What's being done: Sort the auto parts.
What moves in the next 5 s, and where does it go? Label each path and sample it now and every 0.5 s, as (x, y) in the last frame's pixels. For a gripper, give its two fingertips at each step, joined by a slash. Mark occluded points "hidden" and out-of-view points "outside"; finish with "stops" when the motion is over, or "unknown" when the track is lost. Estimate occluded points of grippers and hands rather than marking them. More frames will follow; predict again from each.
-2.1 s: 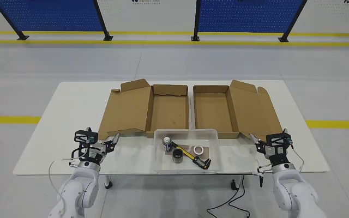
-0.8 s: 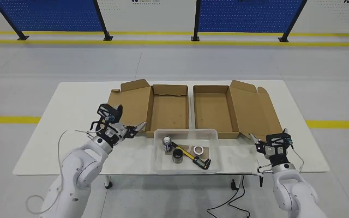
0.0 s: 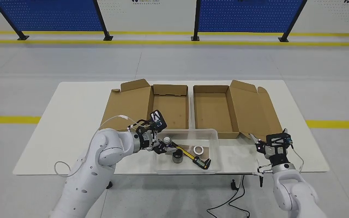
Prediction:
blue spray can: (167, 144) (167, 144) (167, 144) (167, 144) (167, 144) (167, 144) (167, 144) (167, 143) (168, 141) (169, 135) (167, 126)
robot's left gripper: (163, 124)/(177, 152) (163, 124)/(176, 152) (162, 124)/(175, 149) (165, 128)/(176, 151) (164, 130)/(175, 150) (165, 132)/(174, 149) (164, 133)/(174, 150) (165, 135)/(172, 146) (167, 135)/(173, 145) (170, 127)/(177, 138) (171, 116)/(178, 128)

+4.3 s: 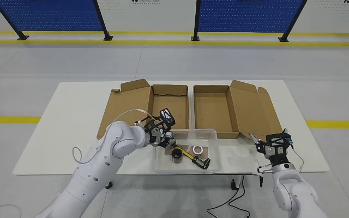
blue spray can: (170, 138) (168, 130) (166, 121) (165, 114) (162, 114) (160, 115) stops
robot's left gripper: (169, 130)/(175, 141) (171, 124)/(177, 136) (168, 104)/(175, 115) (163, 105)/(170, 114) (159, 105)/(167, 113) (158, 109)/(166, 117) (153, 103)/(171, 121) (164, 112)/(181, 135) (175, 136)/(184, 155) (175, 143)/(181, 155) (174, 145)/(180, 156)

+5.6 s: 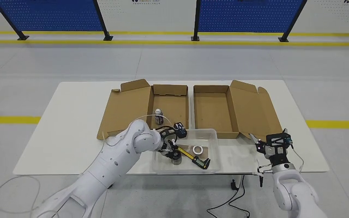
black cylindrical part: (176, 157) (178, 152) (182, 147) (180, 144) (171, 130) (161, 121) (157, 120) (156, 120) (155, 120) (154, 121) (153, 122)
robot's left gripper: (175, 151)/(178, 155) (177, 148)/(178, 149) (180, 143)/(180, 143) (177, 140)/(178, 141) (172, 124)/(173, 125) (158, 118)/(159, 118) (154, 118)/(155, 118) (153, 117)/(154, 117) (151, 118)/(152, 118) stops

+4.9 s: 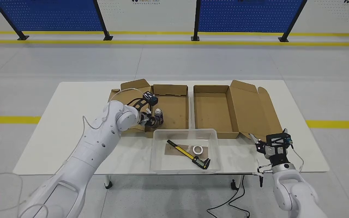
blue spray can: (159, 116) (168, 107) (173, 110) (181, 114) stops
robot's left gripper: (150, 119)/(151, 120) (146, 116)/(154, 123) (145, 110)/(160, 123) (146, 103)/(167, 121) (123, 107)/(151, 123) (80, 130)/(116, 135) stops
robot's right gripper: (249, 133)/(284, 129) (249, 133)/(284, 129) (249, 133)/(284, 129) (249, 133)/(284, 129) (249, 133)/(284, 129) (249, 133)/(284, 129) (246, 131)/(281, 125) (216, 131)/(246, 112) (200, 157)/(219, 130) (200, 157)/(219, 130) (199, 145)/(219, 119)

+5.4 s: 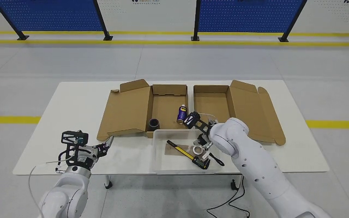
white tape roll: (198, 150) (198, 150) (198, 150) (198, 150) (198, 150) (197, 150) (196, 152) (195, 153) (192, 151) (185, 149) (180, 143)
robot's right gripper: (194, 143)/(214, 121) (192, 144)/(212, 122) (193, 145)/(209, 118) (198, 145)/(204, 130) (198, 149)/(203, 136) (196, 151)/(200, 138) (194, 155)/(198, 142) (194, 155)/(198, 145) (195, 148)/(195, 148) (186, 142)/(186, 142) (174, 149)/(174, 149)

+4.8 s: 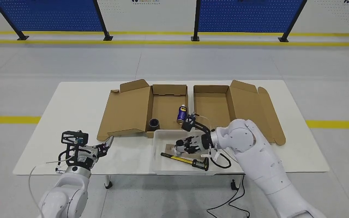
white tape roll: (177, 150) (184, 133) (219, 104) (222, 120) (225, 121) stops
robot's right gripper: (176, 148)/(176, 148) (183, 130)/(183, 130) (223, 102)/(224, 102) (223, 118)/(230, 117) (210, 116)/(220, 111) (204, 140)/(208, 131) (199, 157)/(204, 143) (197, 164)/(201, 150) (196, 166)/(200, 152) stops

